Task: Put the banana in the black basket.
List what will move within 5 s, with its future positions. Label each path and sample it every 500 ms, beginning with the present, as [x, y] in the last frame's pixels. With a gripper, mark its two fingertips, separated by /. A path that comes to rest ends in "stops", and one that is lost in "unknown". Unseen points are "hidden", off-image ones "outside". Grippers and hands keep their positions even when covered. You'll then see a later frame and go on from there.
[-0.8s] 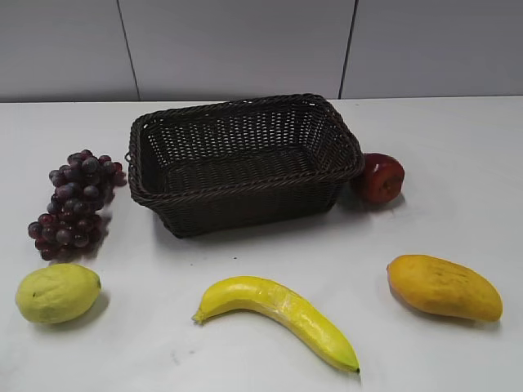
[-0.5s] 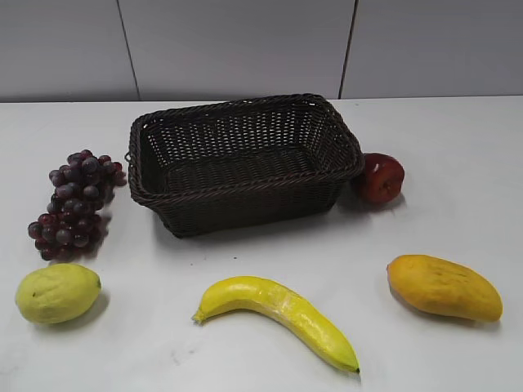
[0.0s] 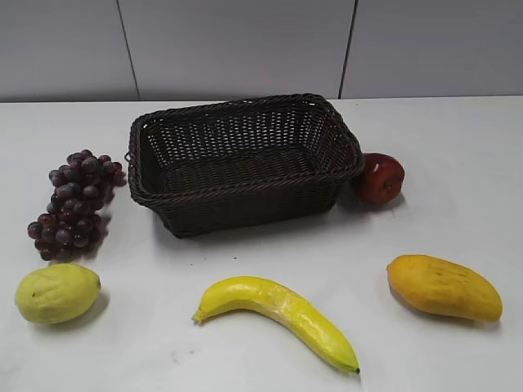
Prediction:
yellow banana: [283, 312] [283, 312] [283, 312] [283, 312] [283, 312] [283, 312] [283, 312] [283, 311] [286, 280] [284, 226] [275, 140]
black robot gripper: outside outside outside [309, 240]/[347, 246] [289, 276]/[323, 279] [258, 331]/[287, 329] [248, 330]/[278, 326] [246, 332]/[278, 324] [242, 290]/[272, 289] [238, 227]/[268, 232] [236, 137]/[265, 145]

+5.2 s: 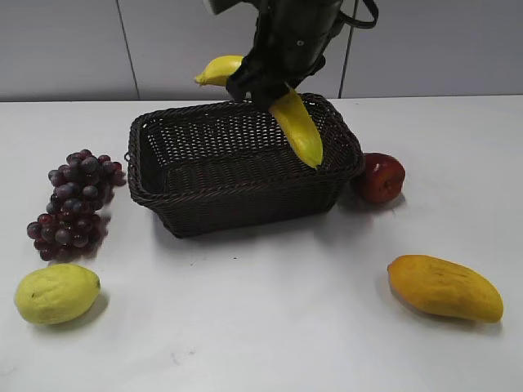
yellow banana: [270, 100] [260, 117] [255, 141] [250, 164] stops
black robot gripper: [235, 94]/[263, 104] [250, 99]/[281, 99] [288, 90]/[328, 77] [327, 80]/[374, 56] [433, 58]/[486, 36] outside outside outside outside outside outside

